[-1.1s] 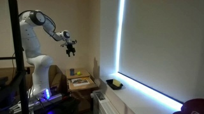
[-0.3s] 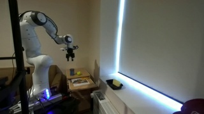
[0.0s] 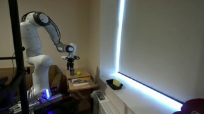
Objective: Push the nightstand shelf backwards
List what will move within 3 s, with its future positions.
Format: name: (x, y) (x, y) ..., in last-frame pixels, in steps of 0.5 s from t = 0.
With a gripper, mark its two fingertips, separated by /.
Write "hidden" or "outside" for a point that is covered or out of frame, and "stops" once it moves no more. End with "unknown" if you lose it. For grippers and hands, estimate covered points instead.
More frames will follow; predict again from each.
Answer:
black robot gripper: (68, 70)/(71, 70) (68, 79)/(69, 81) (72, 86)/(73, 88) (78, 91)/(78, 93) (79, 90)/(79, 93) (80, 89)/(80, 91) (80, 86)/(81, 88)

